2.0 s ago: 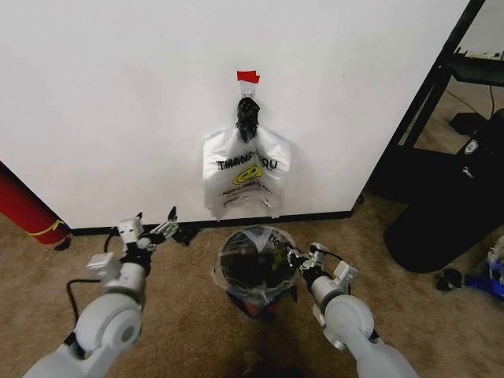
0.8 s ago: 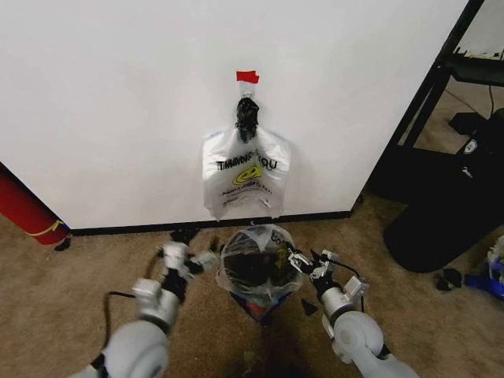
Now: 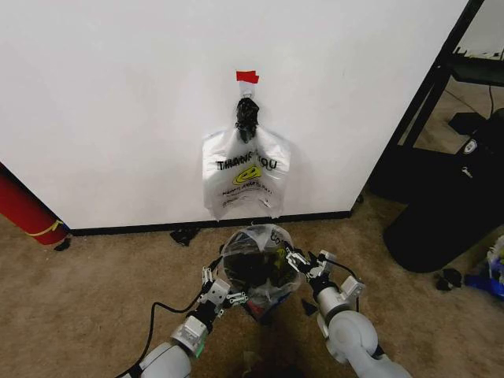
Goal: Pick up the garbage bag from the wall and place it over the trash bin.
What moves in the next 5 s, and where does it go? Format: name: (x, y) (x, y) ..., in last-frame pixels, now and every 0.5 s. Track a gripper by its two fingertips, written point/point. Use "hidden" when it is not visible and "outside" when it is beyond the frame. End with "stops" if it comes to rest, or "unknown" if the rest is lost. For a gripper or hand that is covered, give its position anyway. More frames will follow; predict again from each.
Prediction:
robot's left gripper: (223, 258)/(249, 276) (224, 267)/(249, 286) (223, 265)/(248, 283) (226, 258)/(253, 275) (230, 256)/(257, 274) (259, 256)/(284, 278) (261, 253)/(287, 272) (270, 254)/(297, 272) (276, 255)/(303, 273) (284, 257)/(310, 275) (276, 248)/(303, 266)
robot's right gripper: (307, 251)/(287, 243) (306, 251)/(287, 241) (306, 248)/(291, 236) (314, 239)/(290, 242) (311, 234)/(285, 250) (318, 235)/(291, 243) (315, 233)/(288, 242) (315, 234)/(289, 242) (313, 232)/(287, 236) (306, 236)/(281, 239) (311, 230)/(287, 231)

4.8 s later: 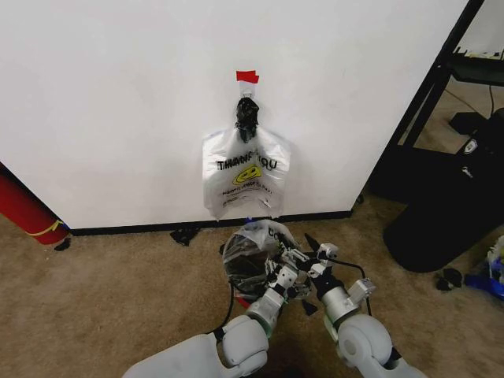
robot's left gripper: (283, 255)/(310, 273) (268, 244)/(297, 261) (236, 225)/(268, 236) (188, 225)/(221, 228) (187, 227)/(221, 230) (190, 228)/(223, 231) (195, 231)/(228, 234) (196, 232)/(229, 235) (200, 236)/(232, 240) (193, 234)/(226, 237) (141, 235)/(178, 234)
robot's right gripper: (303, 235)/(280, 235) (316, 232)/(293, 232) (333, 259)/(319, 252) (317, 267)/(308, 264) (307, 261)/(304, 260) (305, 262)/(305, 262) (317, 265)/(317, 264) (307, 262)/(307, 262) (307, 273)/(307, 273) (330, 257)/(316, 259) (437, 275)/(392, 265)

